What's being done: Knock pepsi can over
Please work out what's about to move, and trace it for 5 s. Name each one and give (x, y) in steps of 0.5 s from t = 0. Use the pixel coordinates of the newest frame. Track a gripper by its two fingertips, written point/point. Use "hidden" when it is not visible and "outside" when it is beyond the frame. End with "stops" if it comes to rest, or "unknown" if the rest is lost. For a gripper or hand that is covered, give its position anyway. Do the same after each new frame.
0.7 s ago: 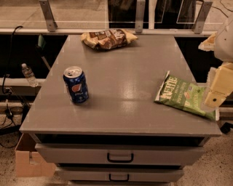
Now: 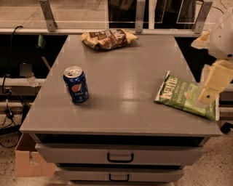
blue pepsi can: (76, 85) (76, 85) (76, 85) (76, 85) (76, 85) (75, 84) (73, 81) (83, 70) (93, 59) (102, 56) (106, 66)
robot gripper: (199, 106)/(192, 45) (161, 97)/(151, 42) (130, 98)/(118, 50) (107, 103)/(94, 61) (92, 106)/(80, 66) (79, 101)/(74, 70) (68, 87)/(71, 68) (79, 77)/(80, 59) (90, 68)/(88, 51) (99, 65)/(94, 49) (104, 76)/(98, 60)

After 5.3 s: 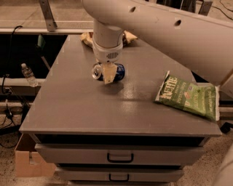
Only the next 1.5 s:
blue pepsi can: (108, 72) (109, 78) (108, 83) (108, 83)
robot gripper: (107, 84)/(100, 68) (108, 92)/(100, 74) (114, 100)/(95, 72) (122, 97)/(99, 59)

